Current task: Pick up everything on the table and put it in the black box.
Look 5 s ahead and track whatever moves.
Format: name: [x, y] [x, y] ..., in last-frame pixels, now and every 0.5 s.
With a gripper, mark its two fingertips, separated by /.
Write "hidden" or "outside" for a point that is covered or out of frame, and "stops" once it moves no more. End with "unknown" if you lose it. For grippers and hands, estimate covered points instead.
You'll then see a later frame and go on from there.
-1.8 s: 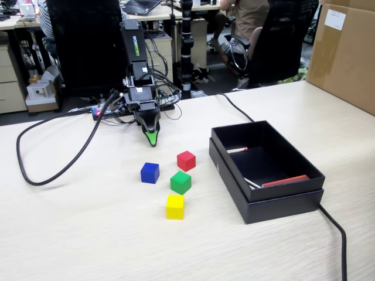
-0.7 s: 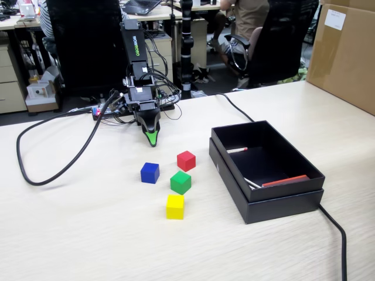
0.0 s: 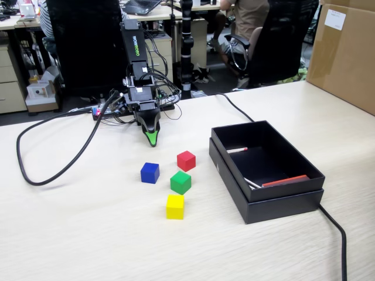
blue cube: [150, 173] [150, 173] [150, 173] [150, 173] [150, 173] [150, 173] [150, 173] [150, 173] [150, 173] [150, 171] [182, 161]
black robot gripper: [154, 146]/[153, 144] [154, 146]/[153, 144] [154, 146]/[153, 144] [154, 146]/[153, 144] [154, 146]/[153, 144] [154, 146]/[153, 144] [154, 146]/[154, 144] [150, 142]/[152, 141] [142, 159]/[147, 153] [145, 176]/[149, 165] [183, 168]/[181, 158]

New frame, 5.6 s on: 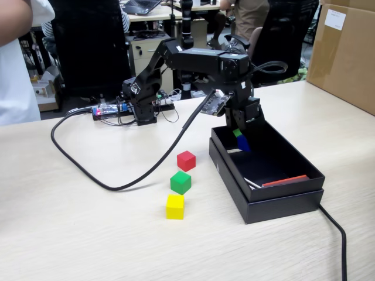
blue cube: [244, 142] [248, 150] [251, 158] [253, 161] stops
red cube: [186, 161] [186, 161] [186, 161] [186, 161] [184, 159] [225, 122] [245, 138] [250, 146] [252, 147] stops
green cube: [180, 183] [180, 183] [180, 183] [180, 183] [180, 183] [180, 183] [180, 183] [180, 183] [180, 183] [180, 177] [179, 168]
black robot gripper: [253, 145]/[240, 138] [226, 144]/[212, 136] [199, 143]/[183, 134] [192, 157]/[177, 144] [192, 168]/[181, 156] [234, 124]/[219, 118] [259, 130]/[241, 132] [235, 147]/[217, 145] [201, 163]/[183, 153] [187, 171]/[171, 158] [186, 173]/[175, 161]

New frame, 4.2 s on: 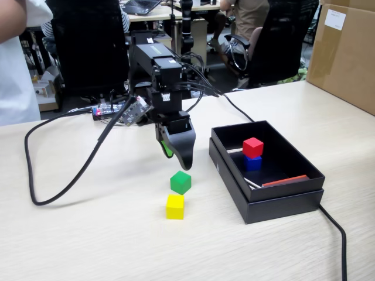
green cube: [180, 183] [180, 174] [179, 164] [203, 160] [227, 156] [236, 155] stops
yellow cube: [175, 207] [175, 207] [175, 207] [175, 207] [175, 207] [175, 207] [175, 207] [176, 207] [186, 172] [202, 148] [218, 146]
black robot gripper: [187, 170]/[169, 157] [186, 172]/[173, 160] [186, 173]/[176, 162] [212, 157]/[197, 153] [238, 142]/[219, 143] [227, 131]/[210, 130] [179, 170]/[175, 163] [173, 207]/[173, 194] [186, 181]/[184, 168] [204, 144]/[197, 136] [221, 120]/[208, 120]

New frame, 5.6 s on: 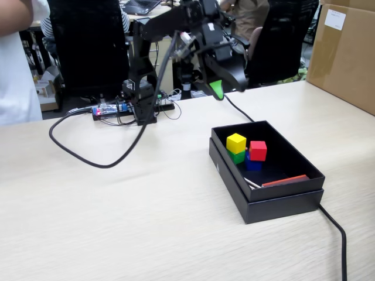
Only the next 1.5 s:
black robot gripper: [242, 91]/[221, 100] [211, 111]/[197, 116] [180, 131]/[173, 132] [155, 147]/[154, 145]

